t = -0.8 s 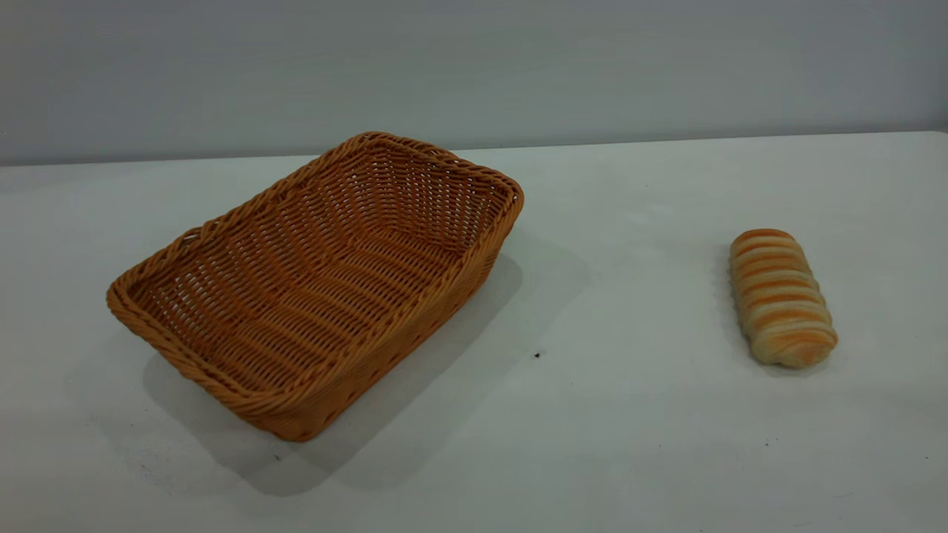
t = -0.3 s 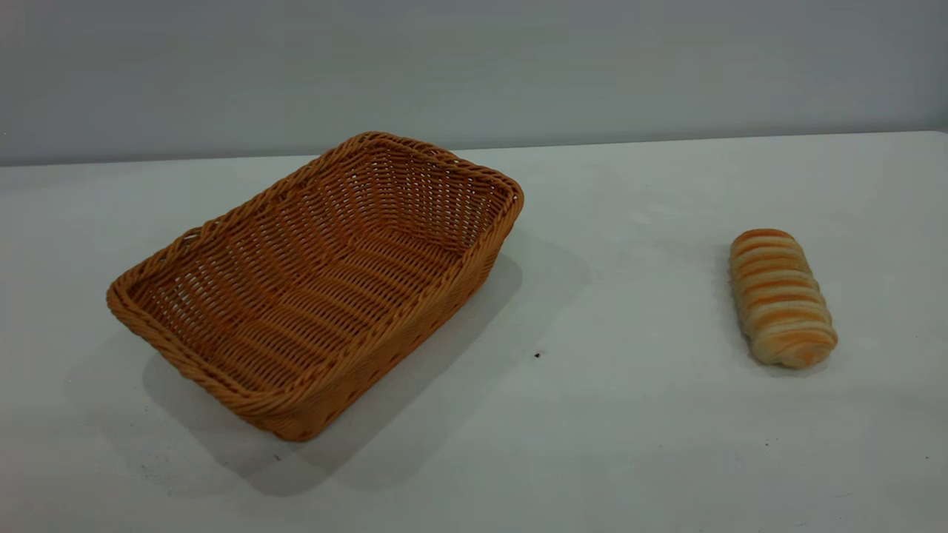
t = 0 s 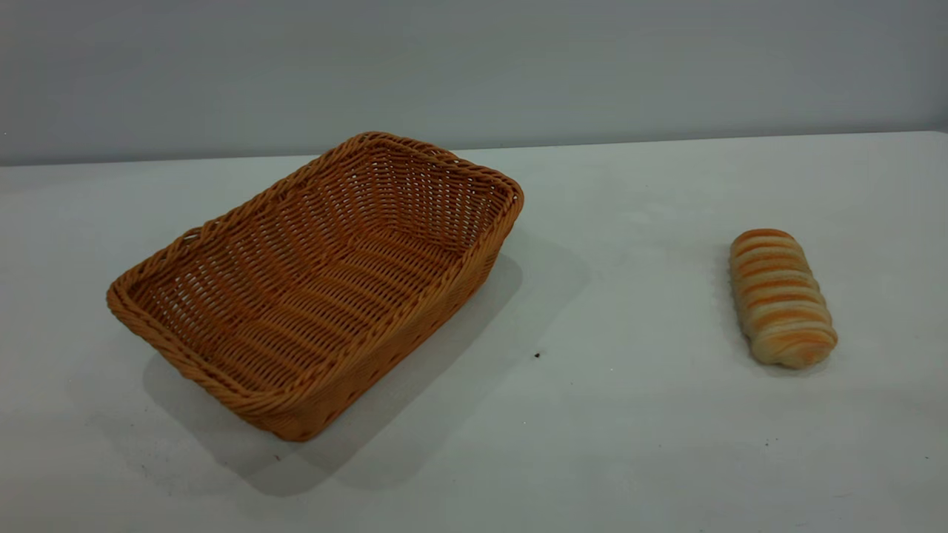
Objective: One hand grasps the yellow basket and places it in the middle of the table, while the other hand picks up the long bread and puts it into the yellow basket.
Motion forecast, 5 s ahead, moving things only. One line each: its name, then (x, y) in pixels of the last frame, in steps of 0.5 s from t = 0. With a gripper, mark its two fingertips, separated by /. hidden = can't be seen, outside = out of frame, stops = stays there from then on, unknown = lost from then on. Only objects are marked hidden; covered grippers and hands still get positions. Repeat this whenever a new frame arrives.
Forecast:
orange wicker basket: (318, 281) (318, 281) (318, 281) (318, 281) (318, 281) (335, 275) (396, 260) (440, 268) (448, 284) stops
long striped bread: (782, 298) (782, 298) (782, 298) (782, 298) (782, 298) (782, 298) (782, 298) (782, 298) (781, 297) (778, 295) (728, 172)
robot's left gripper: outside outside outside outside (109, 353)/(179, 304) (207, 384)/(249, 351) (245, 348)/(255, 341) (276, 281)/(286, 278) (304, 302)/(322, 298) (223, 230)/(289, 225) outside
robot's right gripper: outside outside outside outside outside outside (908, 6)/outside (833, 121)/(890, 127) (788, 249)/(839, 254) (769, 301)/(791, 299) (755, 168)/(760, 167)

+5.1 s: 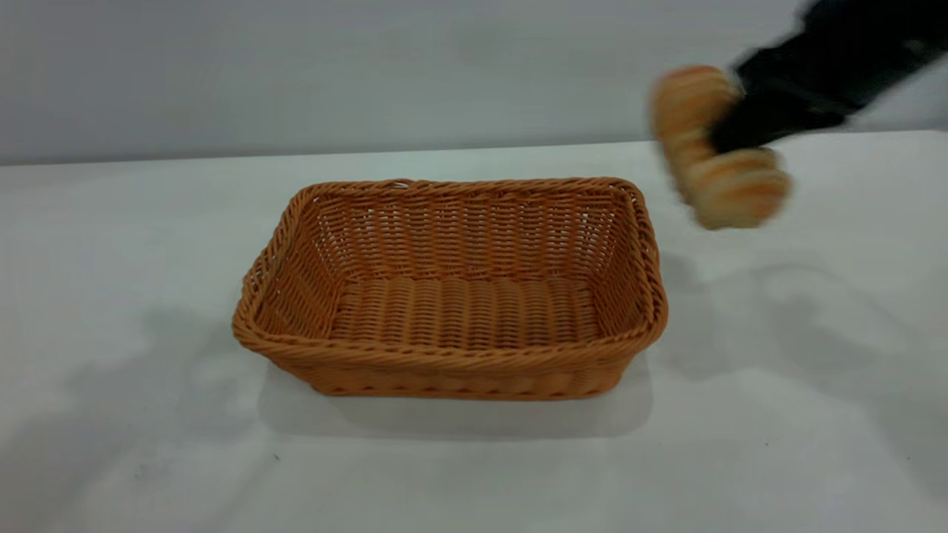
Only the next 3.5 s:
long striped bread: (718, 148) (654, 198) (589, 249) (538, 289) stops
robot's right gripper: (711, 149)/(716, 149) (500, 249)/(530, 238) (688, 44)/(741, 39) outside outside outside outside outside

